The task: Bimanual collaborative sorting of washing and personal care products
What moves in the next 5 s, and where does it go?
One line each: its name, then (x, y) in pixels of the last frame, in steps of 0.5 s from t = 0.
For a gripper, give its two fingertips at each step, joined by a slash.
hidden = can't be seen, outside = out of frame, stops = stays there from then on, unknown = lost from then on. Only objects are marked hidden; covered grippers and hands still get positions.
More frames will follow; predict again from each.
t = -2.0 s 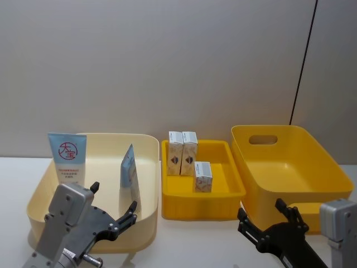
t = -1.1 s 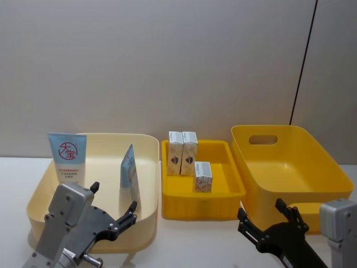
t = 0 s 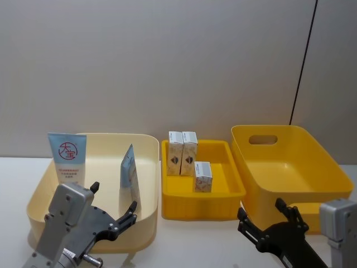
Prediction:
robot's right gripper: (240, 211)/(277, 200) (214, 193)/(251, 180) (178, 174)/(213, 161) (180, 160)/(214, 151) (184, 156)/(217, 152) (182, 163)/(215, 159) (187, 170)/(220, 165) (185, 175)/(218, 170) (189, 176)/(213, 172) (195, 175)/(208, 173) (195, 175)/(208, 172)

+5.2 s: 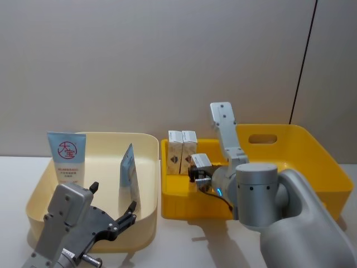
small white patterned carton: (201, 174) (227, 144) (253, 113) (274, 97) (279, 135) (284, 173) (287, 196) stops
robot's left gripper: (97, 183)/(133, 202) (97, 183)/(133, 202) (97, 183)/(133, 202) (97, 183)/(133, 202) (97, 183)/(133, 202) (97, 183)/(133, 202) (101, 172)/(137, 190) (116, 157)/(151, 173) (119, 158)/(152, 173) (113, 158)/(146, 172) (114, 156)/(147, 170)
robot's right gripper: (195, 168)/(209, 166) (202, 138)/(216, 136) (229, 96)/(243, 96) (278, 79)/(294, 79) (292, 89)/(312, 90) (288, 93)/(324, 95) (288, 94)/(326, 96) stops

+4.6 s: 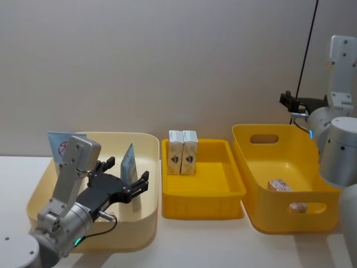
blue and white cleanser tube: (131, 181) (131, 181) (131, 182) (132, 183) (132, 178) (134, 153) (136, 128) (133, 103) (126, 102) (115, 108) (111, 109)
robot's left gripper: (113, 158)/(146, 172) (115, 156)/(147, 170) (122, 157)/(141, 165) (128, 161)/(134, 164) (129, 161)/(134, 163) (129, 145)/(134, 147) (128, 105)/(134, 108) (124, 79)/(129, 81) (116, 78)/(121, 80) (105, 87)/(111, 88) (98, 87)/(103, 88)
robot's right gripper: (289, 94)/(326, 96) (289, 94)/(326, 96) (289, 94)/(326, 96) (289, 94)/(326, 96) (289, 94)/(326, 96) (289, 94)/(326, 96) (288, 94)/(325, 96) (272, 92)/(308, 89) (250, 99)/(284, 91) (232, 107)/(264, 95) (208, 113)/(237, 100)

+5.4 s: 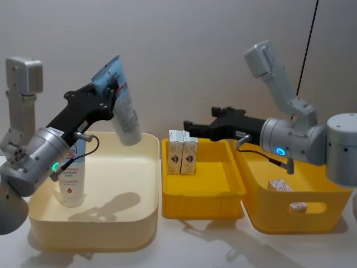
blue and white cleanser tube: (118, 101) (132, 99) (135, 105) (136, 108) (137, 110) (138, 112) (138, 113) (139, 113) (142, 111) (144, 110) (144, 110)
robot's left gripper: (108, 78)/(113, 79) (126, 75)/(132, 77) (127, 81)/(132, 83) (129, 83)/(134, 85) (130, 85)/(135, 87) (131, 87)/(136, 90) (131, 88)/(136, 90) (132, 89)/(137, 91) (136, 87)/(141, 89) (140, 84)/(145, 86) (141, 84)/(147, 87)
robot's right gripper: (186, 125)/(213, 110) (159, 142)/(182, 119) (154, 137)/(177, 110) (153, 127)/(176, 99) (149, 131)/(172, 103) (152, 131)/(177, 106) (145, 139)/(170, 115) (142, 142)/(167, 118) (135, 146)/(160, 121) (130, 147)/(155, 122) (127, 146)/(152, 122)

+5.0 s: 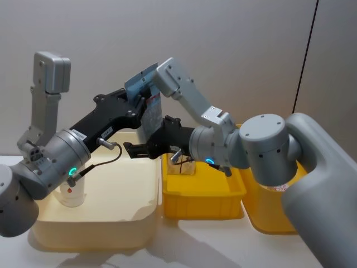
blue and white cleanser tube: (144, 110) (144, 111) (143, 112) (143, 112) (143, 112) (143, 112) (169, 101) (209, 91) (253, 82) (264, 116) (274, 150)
robot's left gripper: (141, 84)/(147, 87) (141, 85)/(146, 87) (140, 85)/(146, 87) (140, 85)/(146, 87) (140, 85)/(146, 87) (136, 80)/(154, 88) (128, 78)/(161, 92) stops
robot's right gripper: (127, 146)/(152, 122) (125, 145)/(150, 122) (128, 141)/(145, 126) (128, 140)/(144, 126) (128, 140)/(144, 126) (128, 140)/(144, 126) (149, 126)/(165, 113) (194, 108)/(211, 97) (236, 100)/(255, 91) (274, 105)/(294, 98) (300, 118)/(336, 110)

